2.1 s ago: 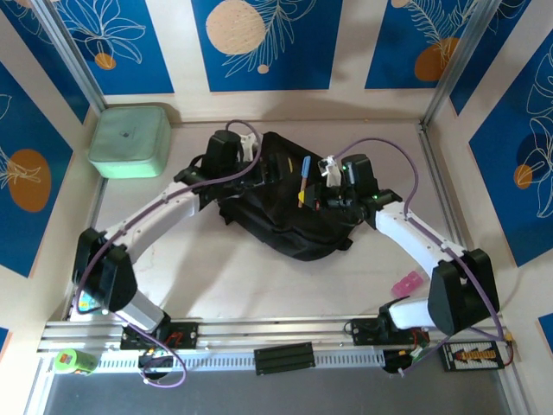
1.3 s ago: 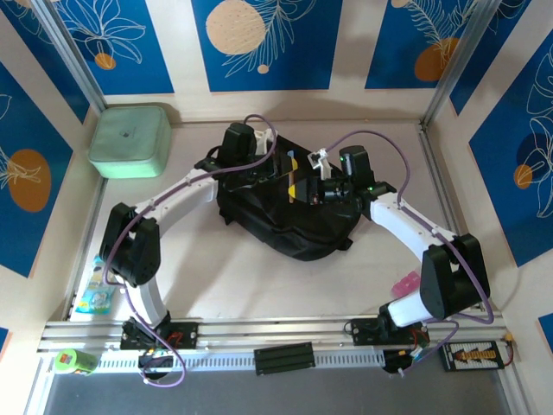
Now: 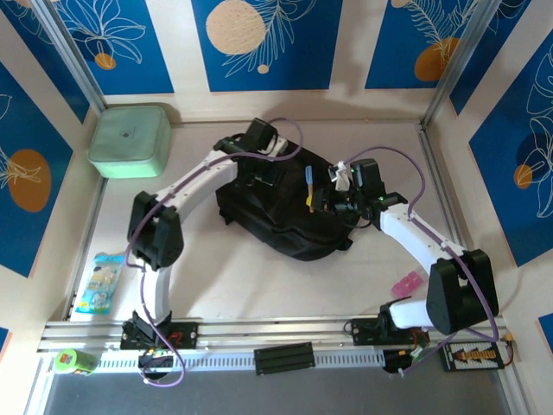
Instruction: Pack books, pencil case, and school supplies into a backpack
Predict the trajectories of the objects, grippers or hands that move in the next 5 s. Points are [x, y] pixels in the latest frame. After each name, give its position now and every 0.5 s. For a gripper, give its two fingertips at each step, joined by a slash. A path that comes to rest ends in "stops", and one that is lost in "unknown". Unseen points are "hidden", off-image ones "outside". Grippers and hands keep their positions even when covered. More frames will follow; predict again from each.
orange pen with blue cap: [310, 188] [303, 198] [296, 208] [294, 206] [295, 196] [296, 200] [297, 206] [298, 206] [294, 194] [291, 185] [290, 187]
left gripper: [278, 184]/[276, 187] [276, 186]/[273, 189] [274, 188]/[271, 190] [276, 197]/[273, 199] [281, 211]/[277, 212] [282, 211]/[279, 212] [283, 207]/[279, 209] [283, 206]/[280, 207] [279, 212]/[276, 212] stops
right gripper: [308, 201]/[309, 203] [302, 209]/[304, 210] [295, 216]/[298, 216] [294, 214]/[296, 213] [295, 205]/[298, 204] [296, 207]/[299, 206] [297, 213]/[300, 211] [297, 212]/[300, 210] [293, 201]/[294, 198] [294, 196]/[289, 189] [296, 196]/[289, 191]

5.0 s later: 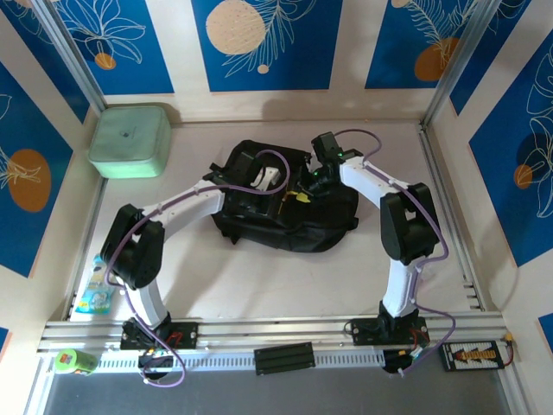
black backpack: [284, 197] [284, 197] [285, 199] [286, 207] [292, 212] [298, 212] [303, 212] [308, 211] stops
orange pen with blue cap: [290, 187] [290, 193] [291, 193] [293, 201] [296, 211] [300, 211] [304, 209] [308, 207] hidden hidden hidden
left gripper: [280, 209]/[277, 209] [276, 207]/[274, 207] [270, 204]/[267, 205] [253, 206]/[251, 207] [257, 188]/[255, 192] [261, 192]/[259, 195] [266, 201]/[264, 204] [271, 210]/[269, 213] stops
right gripper: [296, 196]/[289, 191] [305, 202]/[293, 195] [288, 198]/[294, 193] [292, 205]/[297, 203] [292, 218]/[297, 216] [293, 212]/[297, 212] [294, 201]/[298, 203] [296, 190]/[299, 195] [290, 197]/[293, 199] [285, 203]/[288, 204] [284, 204]/[286, 198]

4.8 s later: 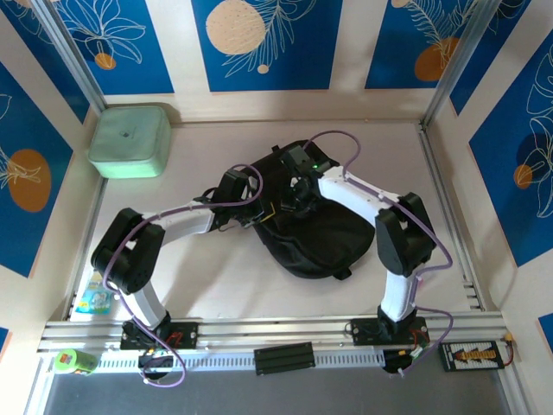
black backpack: [309, 211] [311, 208] [311, 208] [311, 208] [311, 208] [311, 208] [311, 208] [309, 206] [303, 200] [298, 196] [298, 196]
left gripper: [273, 208]/[270, 211] [276, 205]/[273, 208] [275, 205]/[272, 208] [274, 206]/[271, 209] [275, 204]/[272, 207] [275, 206]/[272, 209] [274, 207]/[272, 210] [272, 204]/[270, 207] [266, 172]/[261, 177] [235, 159]/[217, 162] [193, 191]/[154, 190]
right gripper: [282, 207]/[284, 207] [287, 200]/[288, 185] [281, 204]/[284, 193] [278, 208]/[281, 200] [286, 201]/[286, 188] [286, 204]/[286, 191] [307, 194]/[308, 188] [319, 185]/[321, 183] [328, 163]/[335, 166] [355, 168]/[380, 181] [374, 201]/[418, 217]

